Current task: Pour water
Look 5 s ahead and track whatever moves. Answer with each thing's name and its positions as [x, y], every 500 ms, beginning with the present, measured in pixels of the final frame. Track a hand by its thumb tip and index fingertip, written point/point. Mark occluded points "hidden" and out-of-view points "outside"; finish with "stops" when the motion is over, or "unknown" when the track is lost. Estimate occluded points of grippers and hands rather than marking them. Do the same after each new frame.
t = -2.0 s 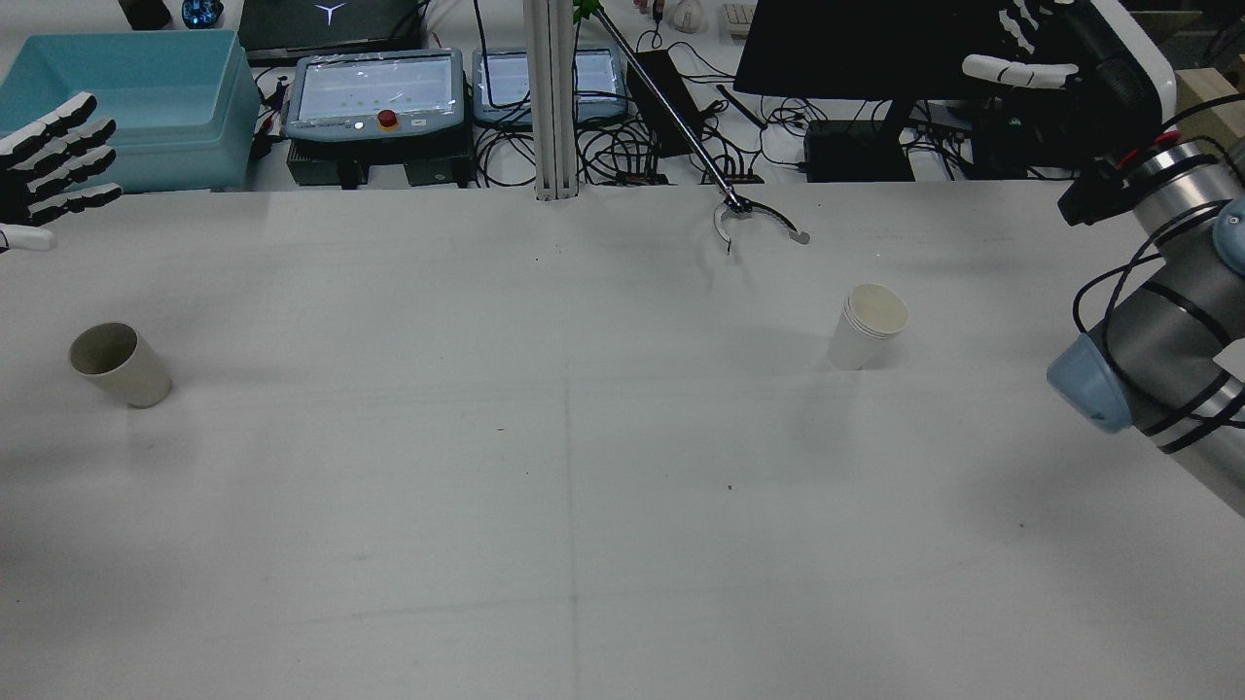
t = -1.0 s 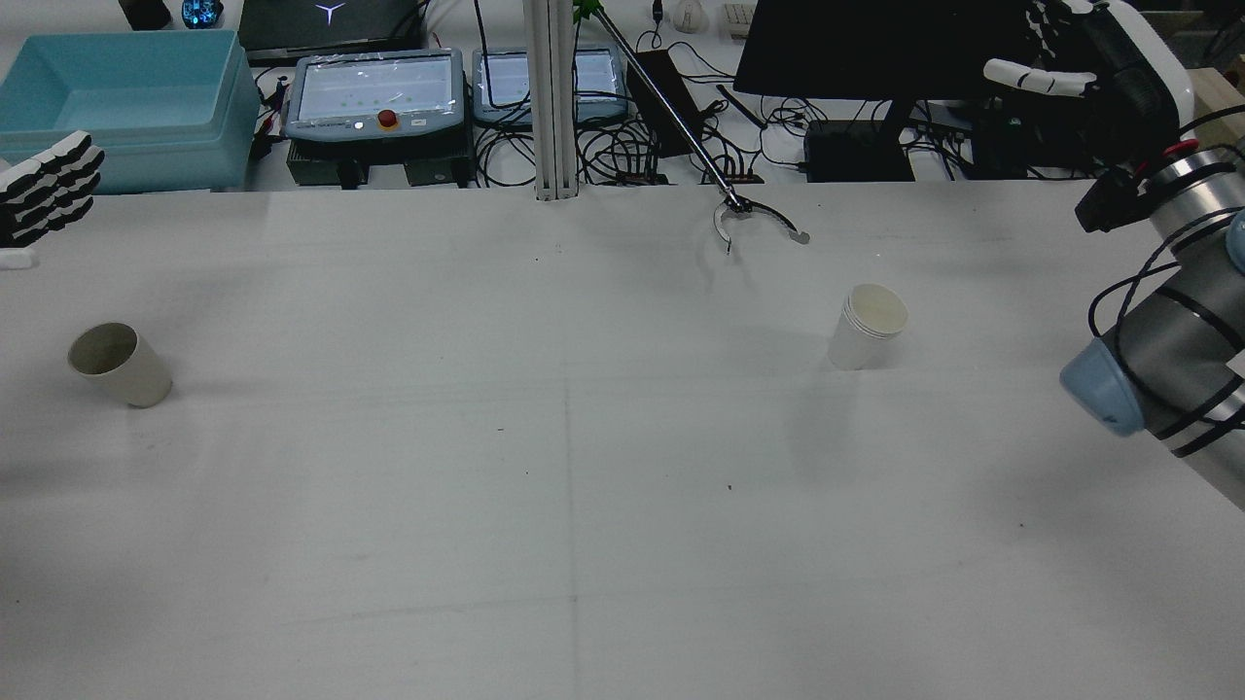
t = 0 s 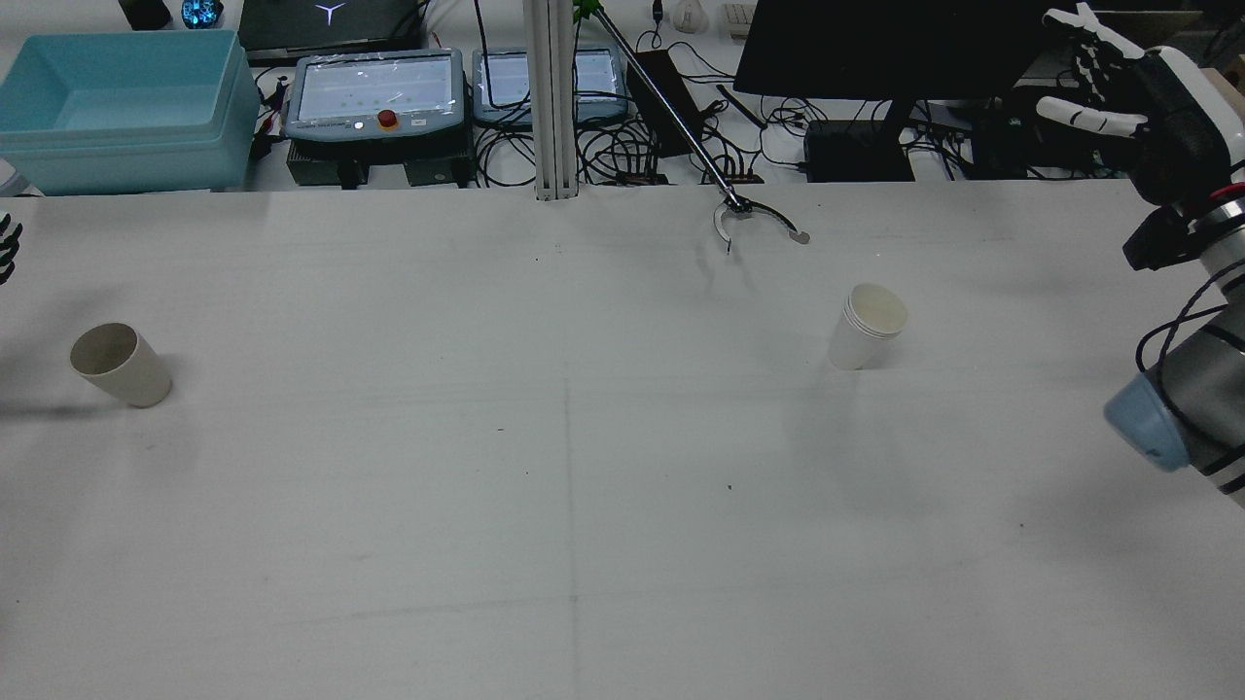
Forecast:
beige paper cup: [121, 366] [121, 366] [121, 366] [121, 366] [121, 366] [121, 365] [124, 364] [126, 365] [109, 347] [78, 305] [56, 283]
left robot hand: [0, 366]/[10, 216] [36, 380]/[44, 237] [73, 394]/[78, 259] [103, 402]/[107, 273] [117, 394]/[119, 267] [128, 394]/[133, 271] [142, 398]/[160, 286] [143, 379]/[175, 318] [126, 352]/[158, 316] [98, 312]/[140, 270] [77, 291]/[125, 246]
right robot hand: [1039, 105]/[1049, 12] [1041, 111]/[1049, 21] [1043, 118]/[1049, 30] [1044, 123]/[1048, 38] [1041, 124]/[1045, 41] [1041, 126]/[1044, 41] [1041, 126]/[1041, 44] [1044, 127]/[1042, 45] [1034, 132]/[1035, 46] [1008, 138]/[1019, 49] [972, 185]/[991, 96]

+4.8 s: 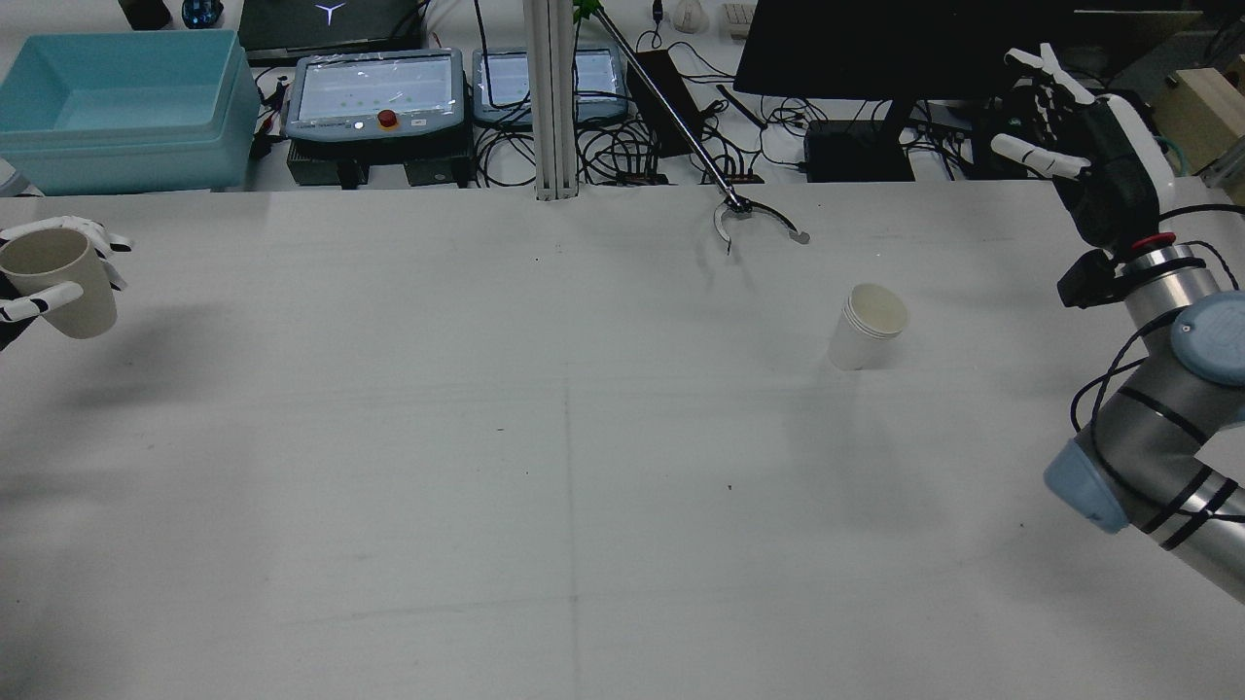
beige paper cup: [60, 282] [50, 285] [46, 285] [45, 284] [45, 284] [46, 287] [45, 289] [43, 290] [42, 290] [38, 292] [29, 296]
left robot hand: [82, 290]/[130, 245] [70, 293]/[119, 246] [65, 293]/[114, 246] [64, 291]/[113, 245] [63, 290]/[111, 247] [65, 294]/[116, 252] [66, 297]/[115, 256] [63, 297]/[113, 257] [60, 296]/[110, 257] [55, 298]/[106, 259] [45, 303]/[97, 262]
right robot hand: [994, 142]/[1010, 51] [944, 239]/[968, 153] [898, 306]/[924, 223] [871, 332]/[894, 253] [866, 326]/[889, 252] [866, 322]/[891, 243] [856, 322]/[883, 241] [853, 328]/[879, 247] [851, 334]/[875, 254] [847, 338]/[870, 260] [829, 335]/[845, 266]

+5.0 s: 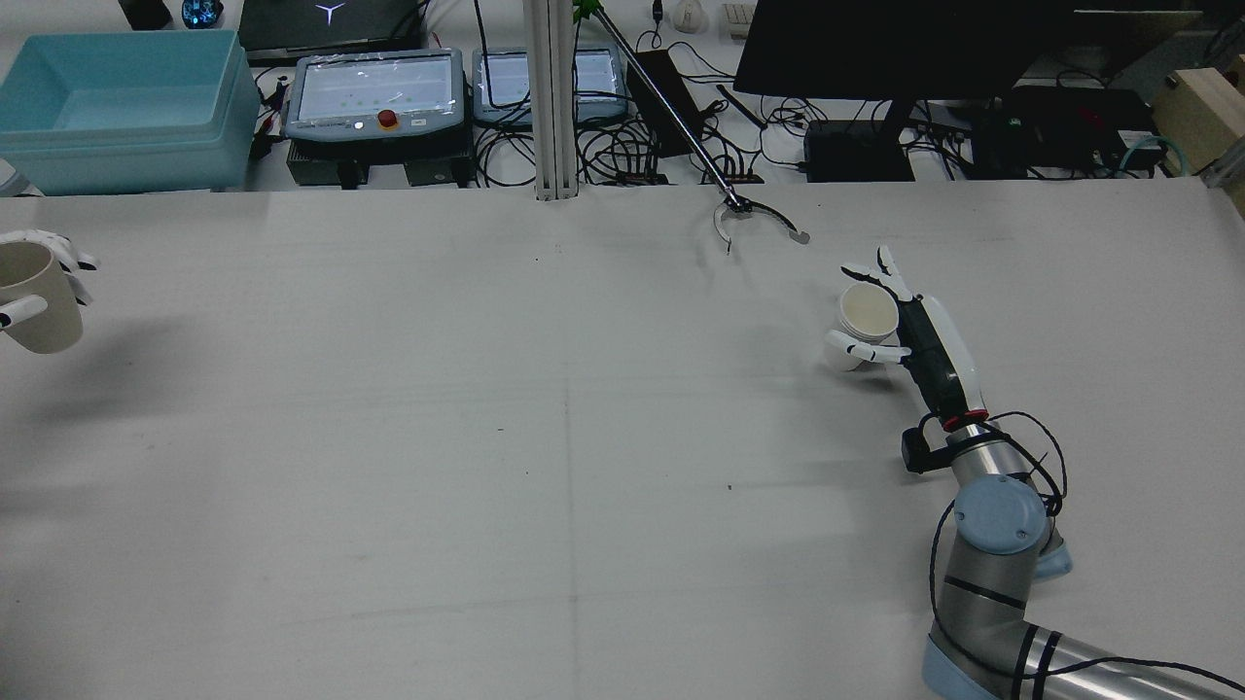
beige paper cup: [29, 296] [25, 295] [67, 268] [150, 237] [326, 249] [470, 303] [541, 356] [578, 390] [604, 412] [597, 401] [527, 351]
white paper cup: [860, 327] [858, 330] [863, 275] [871, 211] [860, 141] [812, 102] [729, 138] [690, 205] [659, 266] [653, 305] [699, 270]
left robot hand: [45, 303]/[97, 262] [41, 303]/[94, 262] [86, 281]/[142, 237] [171, 255]/[229, 208] [346, 274]/[399, 227] [489, 336]/[535, 285] [556, 396]/[601, 334] [593, 432]/[634, 359] [619, 456]/[656, 377] [612, 441]/[649, 372] [544, 382]/[582, 314]
right robot hand: [829, 334]/[844, 266] [823, 333]/[835, 279] [828, 275]/[845, 223] [833, 210]/[854, 157] [809, 152]/[839, 78] [752, 132]/[789, 31] [684, 191]/[696, 59] [668, 262]/[644, 119] [655, 325]/[603, 175] [653, 360]/[597, 212] [690, 328]/[652, 182]

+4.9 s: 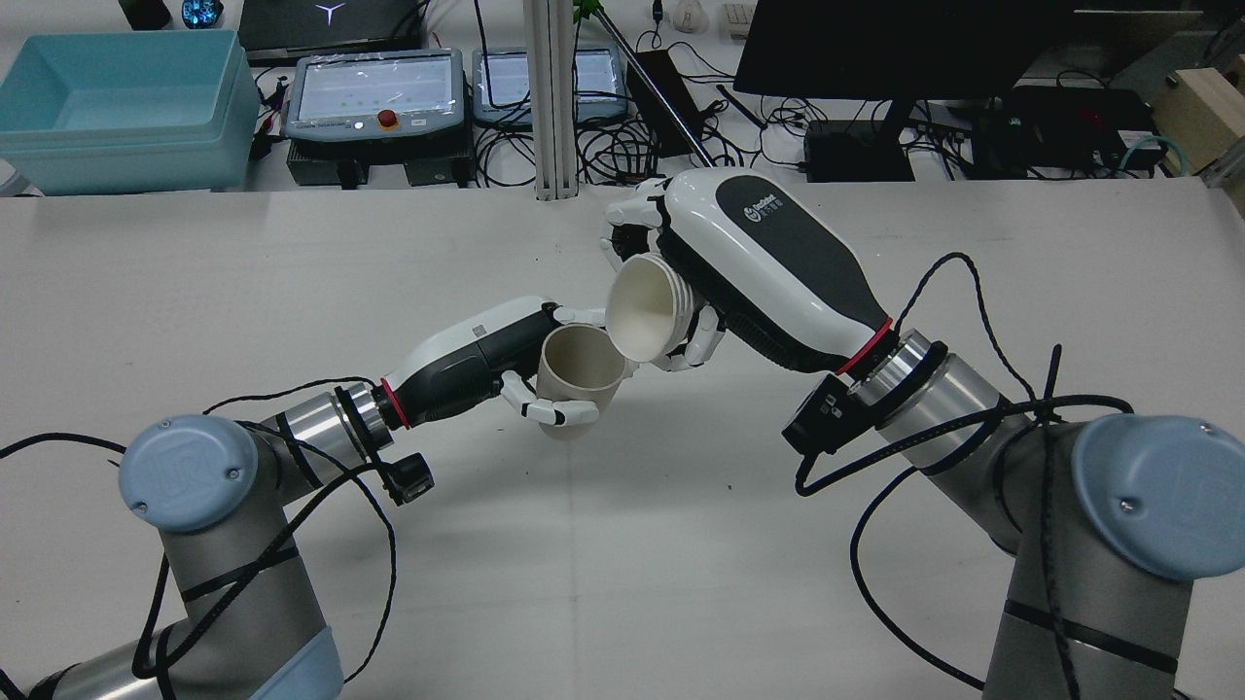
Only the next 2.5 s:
beige paper cup: [580, 377] [335, 254] [106, 265] [59, 289] [21, 313] [0, 327]
white paper cup: [661, 305] [839, 139] [1019, 61] [1016, 126] [1004, 196] [998, 235]
left robot hand: [595, 412]/[632, 336] [354, 272]/[398, 234] [128, 277]/[176, 242] [72, 293]/[116, 261] [26, 308]/[64, 279] [0, 317]/[35, 290]
right robot hand: [659, 362]/[609, 212] [802, 204]/[809, 70] [944, 94]/[978, 3] [954, 145]/[988, 70] [957, 203]/[989, 143] [959, 235]/[990, 183]

